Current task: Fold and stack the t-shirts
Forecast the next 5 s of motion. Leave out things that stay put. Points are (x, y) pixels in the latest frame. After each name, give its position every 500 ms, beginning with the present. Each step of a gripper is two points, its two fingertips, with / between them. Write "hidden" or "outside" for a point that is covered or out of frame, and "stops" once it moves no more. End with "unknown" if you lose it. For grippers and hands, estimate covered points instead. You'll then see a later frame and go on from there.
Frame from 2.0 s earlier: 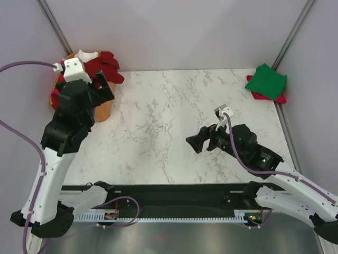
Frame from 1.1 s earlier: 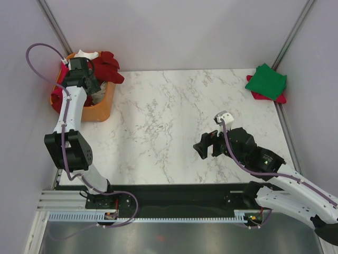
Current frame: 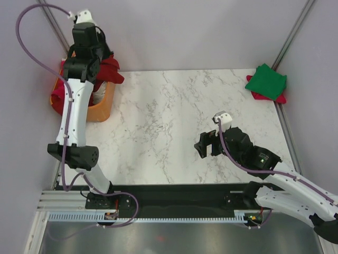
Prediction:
dark red t-shirt: (104, 69) (104, 69) (104, 69) (104, 69) (104, 69) (104, 69) (104, 69) (106, 68) (133, 69) (171, 156) (174, 161)
robot's left gripper: (106, 47)/(106, 47) (88, 52)/(109, 46) (87, 83)/(104, 78) (87, 94)/(101, 90) (85, 88)/(100, 84) (81, 92)/(95, 88) (84, 93)/(86, 93) (94, 75)/(94, 75) (93, 21)/(93, 21) (139, 75)/(139, 75) (151, 97)/(151, 97)
robot's right gripper: (195, 145)/(211, 138) (196, 144)/(212, 137) (195, 145)/(211, 138) (195, 145)/(211, 138) (194, 145)/(210, 139) (194, 146)/(210, 139) (194, 146)/(210, 139) (194, 146)/(210, 139) (198, 141)/(215, 135) (203, 137)/(221, 133) (206, 135)/(225, 135)

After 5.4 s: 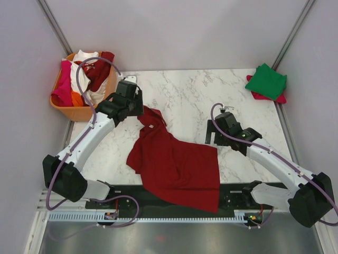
dark red t-shirt: (175, 166) (175, 166) (175, 166) (175, 166) (175, 166) (175, 155) (176, 158) stops
robot's left gripper: (132, 110)/(142, 109) (103, 118)/(118, 113) (155, 111)/(167, 115) (150, 114)/(160, 118) (154, 121)/(154, 121) (149, 98)/(150, 98) (121, 135)/(137, 137) (134, 127)/(144, 129) (130, 122)/(139, 125) (130, 132)/(138, 135) (131, 130)/(140, 133)
robot's right gripper: (207, 139)/(225, 140) (206, 143)/(223, 144) (213, 140)/(230, 143) (213, 141)/(230, 144) (213, 141)/(230, 143) (212, 142)/(229, 144) (211, 143)/(227, 145) stops

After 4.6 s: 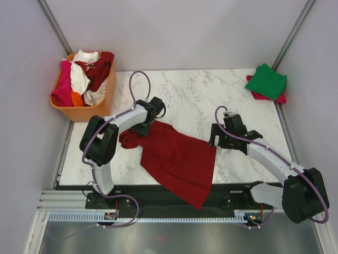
dark red t-shirt: (176, 158) (176, 158) (176, 158) (176, 158) (175, 157) (176, 158) (176, 158) (176, 158) (176, 158) (175, 148) (173, 124)
robot's left gripper: (130, 132)/(139, 135) (132, 129)/(140, 132) (130, 130)/(139, 133) (131, 123)/(140, 125) (140, 110)/(148, 110) (126, 132)/(142, 134) (130, 133)/(134, 134) (131, 126)/(131, 126) (131, 120)/(131, 120) (130, 121)/(130, 121) (122, 100)/(122, 100)
robot's right gripper: (209, 143)/(225, 145) (209, 143)/(226, 145) (209, 143)/(226, 145) (209, 143)/(225, 145) (209, 144)/(225, 146) (209, 143)/(225, 145) (209, 144)/(225, 146) (209, 144)/(225, 146) (209, 146)/(225, 148) (208, 148)/(211, 149) (215, 106)/(215, 106)

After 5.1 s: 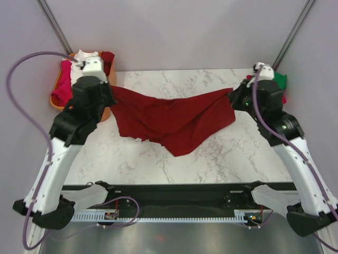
dark red t-shirt: (172, 117) (171, 135) (174, 144) (175, 147) (175, 147) (175, 147) (175, 147) (175, 147) (175, 147) (173, 141) (162, 132)
robot's left gripper: (110, 89)/(110, 89) (95, 99)/(95, 99) (115, 135)/(115, 135) (117, 135)/(117, 135) (117, 135)/(117, 135) (117, 135)/(117, 135) (117, 135)/(117, 135) (117, 135)/(117, 135) (117, 135)/(117, 135) (116, 135)/(116, 135) (86, 103)/(86, 103)
robot's right gripper: (228, 94)/(228, 94) (231, 120)/(251, 125) (212, 136)/(225, 139) (200, 149)/(210, 151) (198, 147)/(207, 148) (202, 148)/(202, 148) (202, 143)/(207, 143) (203, 145)/(207, 145) (203, 147)/(204, 147) (204, 142)/(204, 142) (234, 99)/(234, 99)

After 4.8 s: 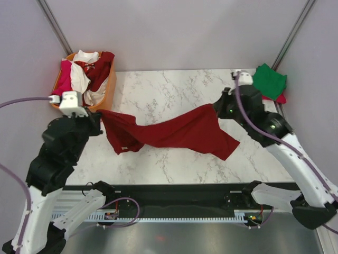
dark red t-shirt: (170, 132) (145, 132) (174, 149) (177, 136) (178, 130) stops
robot's left gripper: (101, 112)/(101, 112) (45, 108)/(45, 108) (85, 51)/(85, 51) (125, 68)/(141, 69) (109, 51)/(128, 50) (120, 150)/(136, 144) (125, 178)/(141, 170) (128, 188)/(143, 179) (132, 184)/(138, 181) (136, 176)/(136, 176) (137, 170)/(137, 170)
robot's right gripper: (213, 105)/(213, 105) (286, 110)/(286, 110) (274, 77)/(274, 77) (239, 73)/(255, 78) (239, 70)/(257, 76) (222, 107)/(240, 111) (219, 111)/(236, 115) (216, 113)/(232, 116) (215, 115)/(232, 118) (226, 132)/(242, 140) (233, 158)/(245, 171)

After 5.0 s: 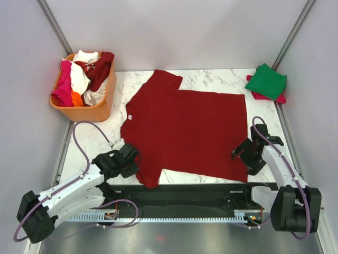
dark red t-shirt: (179, 131) (179, 131) (179, 131) (179, 131) (182, 127) (182, 121) (183, 115) stops
robot's left gripper: (137, 170)/(137, 170) (136, 172)/(136, 172) (136, 172)/(136, 172) (136, 173)/(136, 173) (138, 154)/(138, 154) (136, 131)/(136, 131) (142, 107)/(142, 107) (146, 95)/(153, 93) (129, 102)/(143, 98) (132, 133)/(144, 129) (127, 133)/(142, 127)
robot's right gripper: (232, 160)/(244, 173) (233, 170)/(239, 177) (230, 172)/(238, 178) (229, 178)/(229, 178) (231, 167)/(231, 167) (234, 138)/(234, 138) (233, 128)/(233, 128) (230, 118)/(240, 127) (231, 102)/(242, 109) (225, 126)/(226, 127) (229, 132)/(230, 132)

